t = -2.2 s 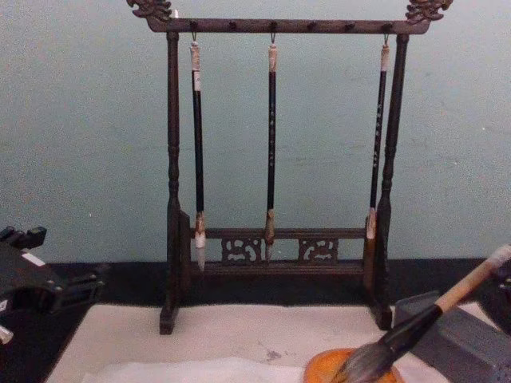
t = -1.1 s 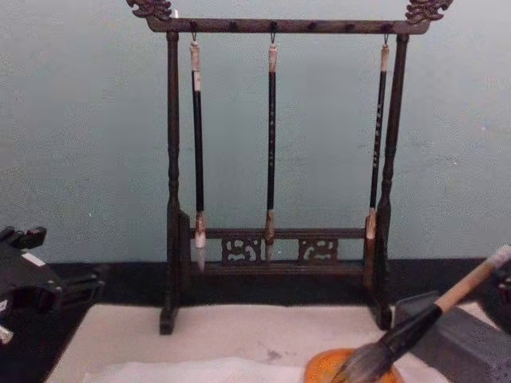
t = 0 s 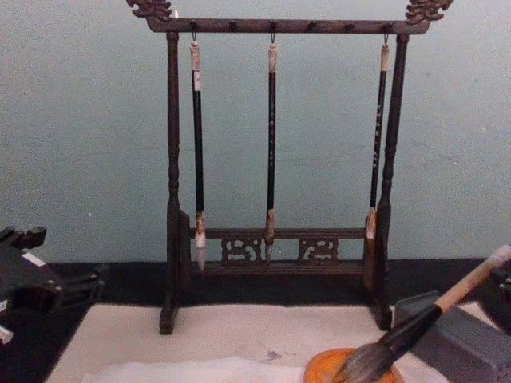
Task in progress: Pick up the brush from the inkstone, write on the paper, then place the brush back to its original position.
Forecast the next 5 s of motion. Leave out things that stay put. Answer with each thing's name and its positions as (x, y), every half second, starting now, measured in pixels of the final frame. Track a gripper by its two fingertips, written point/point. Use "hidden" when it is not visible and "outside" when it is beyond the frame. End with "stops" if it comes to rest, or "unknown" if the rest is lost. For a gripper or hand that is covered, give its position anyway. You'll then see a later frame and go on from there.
right gripper: (497, 275)/(509, 267) (495, 274)/(509, 269) (495, 268)/(509, 275) (487, 259)/(509, 284) (476, 245)/(508, 288) (456, 243)/(493, 288) (449, 239)/(484, 286) (447, 238)/(483, 286) (444, 238)/(481, 285) (443, 238)/(479, 284) (447, 246)/(473, 278)

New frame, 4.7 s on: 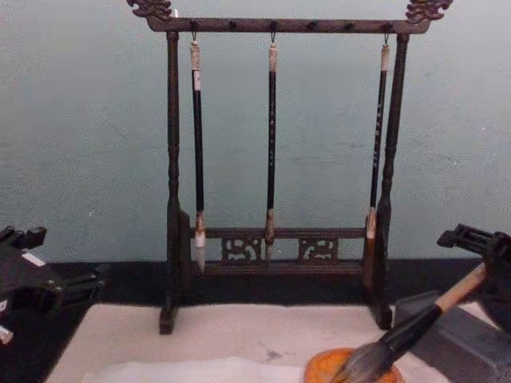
large calligraphy brush with wooden handle: (422, 321) (422, 321) (422, 320) (422, 315) (419, 290) (413, 253) (400, 248) (384, 250) (369, 252) (357, 274) (354, 290)
right gripper: (443, 239)/(478, 284) (450, 250)/(469, 274) (454, 254)/(465, 269) (455, 249)/(463, 261) (448, 216)/(457, 228) (437, 167)/(446, 179) (409, 157)/(419, 163) (376, 158)/(387, 155) (343, 158)/(356, 147) (326, 179)/(338, 164) (320, 194)/(332, 177)

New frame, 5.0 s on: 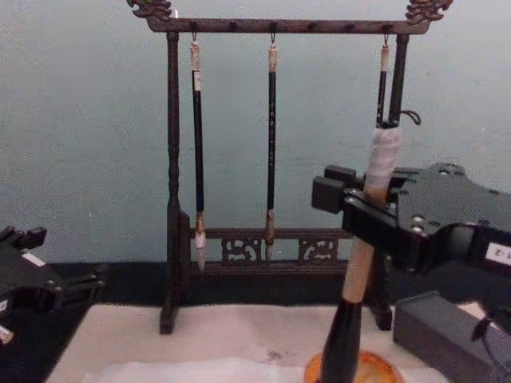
large calligraphy brush with wooden handle: (354, 290) (346, 300) (348, 307) (357, 314) (370, 319) (390, 317) (400, 289) (405, 244) (419, 229) (428, 246) (430, 271)
right gripper: (320, 194)/(332, 177) (311, 203)/(323, 186) (313, 212)/(325, 195) (324, 220)/(335, 203) (339, 227)/(350, 209) (357, 223)/(368, 205) (370, 193)/(382, 176) (390, 144)/(401, 132) (425, 129)/(434, 130) (447, 155)/(455, 164) (457, 190)/(465, 202)

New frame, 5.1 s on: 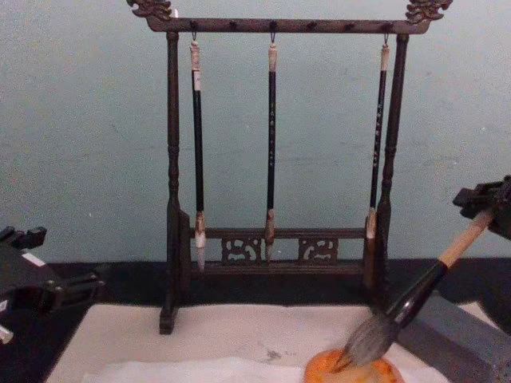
large calligraphy brush with wooden handle: (430, 276) (427, 284) (423, 291) (422, 297) (420, 299) (420, 299) (421, 304) (423, 310) (423, 311) (423, 316) (423, 321)
right gripper: (459, 197)/(467, 210) (455, 212)/(463, 226) (450, 220)/(457, 234) (448, 227)/(456, 240) (446, 230)/(454, 243) (445, 231)/(453, 244) (436, 223)/(456, 251) (431, 214)/(463, 258) (430, 213)/(465, 260) (433, 220)/(468, 267) (438, 227)/(473, 274)

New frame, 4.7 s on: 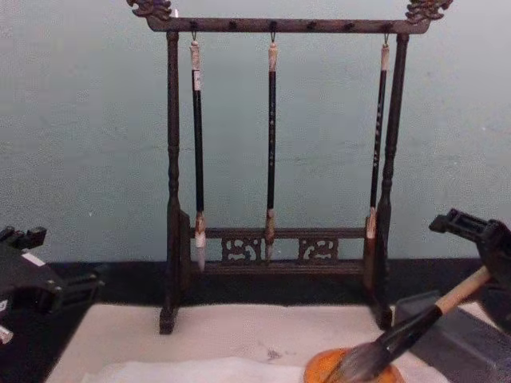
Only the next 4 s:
right gripper: (435, 224)/(470, 271) (440, 229)/(475, 275) (454, 236)/(488, 281) (482, 246)/(509, 290) (492, 216)/(509, 235) (426, 247)/(488, 233) (420, 269)/(480, 247) stops

